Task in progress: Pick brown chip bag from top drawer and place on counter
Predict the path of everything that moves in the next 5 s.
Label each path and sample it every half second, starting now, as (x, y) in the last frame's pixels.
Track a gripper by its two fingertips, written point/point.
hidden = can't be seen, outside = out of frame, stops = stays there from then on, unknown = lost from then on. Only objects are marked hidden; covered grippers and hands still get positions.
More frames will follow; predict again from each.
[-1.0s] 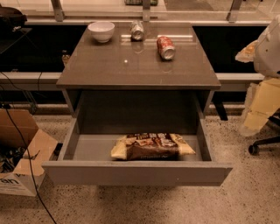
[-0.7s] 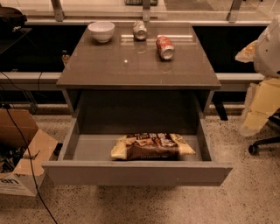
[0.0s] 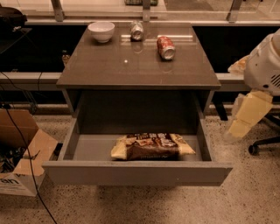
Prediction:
brown chip bag: (151, 147) (151, 147) (151, 147) (151, 147) (151, 147) (151, 147) (153, 147) (157, 145) (163, 141) (171, 111) (166, 90)
robot gripper: (229, 139)/(229, 124) (202, 144)/(204, 131) (183, 146)/(187, 133) (173, 148)/(177, 134) (169, 151)/(172, 138) (164, 153)/(168, 142) (164, 152)/(167, 145) (167, 146)/(169, 142) (172, 133)/(173, 129) (177, 98)/(177, 92) (169, 74)/(169, 68)

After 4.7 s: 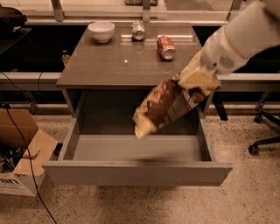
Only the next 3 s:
brown chip bag: (174, 101) (162, 84) (150, 67) (139, 58) (132, 66) (129, 70) (125, 73)
robot gripper: (178, 86)/(178, 80) (165, 68)/(165, 62) (151, 49)/(151, 44) (140, 40)/(140, 36) (133, 50)/(133, 45) (125, 53)/(128, 46) (118, 56)/(122, 47)

